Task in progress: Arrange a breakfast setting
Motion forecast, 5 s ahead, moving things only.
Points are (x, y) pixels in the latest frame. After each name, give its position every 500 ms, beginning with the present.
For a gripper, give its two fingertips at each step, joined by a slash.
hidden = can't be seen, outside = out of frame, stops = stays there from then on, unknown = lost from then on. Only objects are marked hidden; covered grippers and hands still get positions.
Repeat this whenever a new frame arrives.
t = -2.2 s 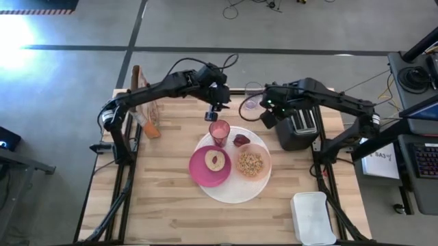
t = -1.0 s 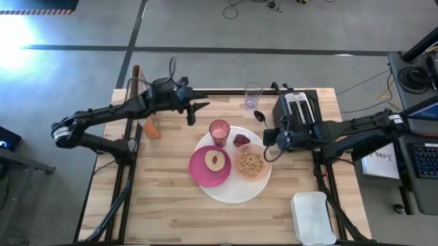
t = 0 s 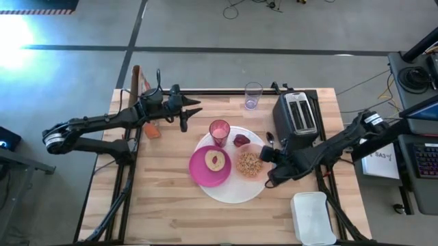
robot's left gripper: (201, 103)/(202, 108) (201, 103)/(202, 108) (201, 104)/(202, 109) (201, 104)/(203, 109) (201, 104)/(203, 109) (201, 104)/(203, 109) (201, 104)/(202, 109) (197, 106)/(198, 112) (199, 125)/(198, 130) (200, 140)/(199, 145) (195, 147)/(195, 152)
robot's right gripper: (271, 154)/(271, 154) (278, 157)/(278, 157) (275, 162)/(275, 162) (271, 165)/(271, 165) (270, 167)/(270, 167) (268, 166)/(270, 166) (271, 165)/(274, 165) (274, 158)/(276, 158) (269, 147)/(271, 145) (269, 146)/(270, 144) (262, 154)/(263, 152)

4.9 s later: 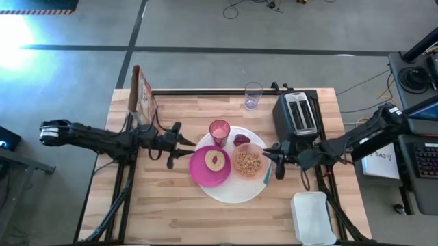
robot's left gripper: (197, 146)/(196, 151) (190, 148)/(190, 153) (190, 146)/(190, 151) (191, 148)/(191, 152) (195, 149)/(195, 153) (194, 140)/(194, 145) (184, 132)/(184, 137) (172, 126)/(171, 131) (157, 121)/(156, 126) (144, 118)/(143, 123) (130, 115)/(128, 121)
robot's right gripper: (262, 153)/(263, 151) (264, 157)/(264, 155) (267, 165)/(267, 162) (267, 162)/(267, 160) (267, 162)/(267, 160) (268, 159)/(268, 157) (275, 152)/(275, 150) (285, 144)/(284, 142) (292, 139)/(291, 137) stops

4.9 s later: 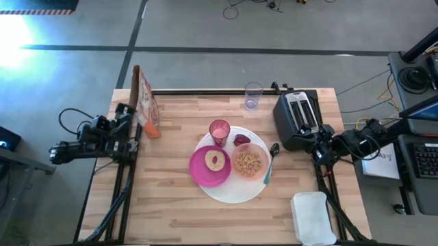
robot's left gripper: (132, 116)/(131, 122) (130, 116)/(128, 122) (135, 117)/(133, 123) (141, 121)/(140, 127) (142, 121)/(142, 127) (142, 121)/(143, 127) (140, 126)/(140, 132) (152, 137)/(151, 143) (162, 141)/(161, 147) stops

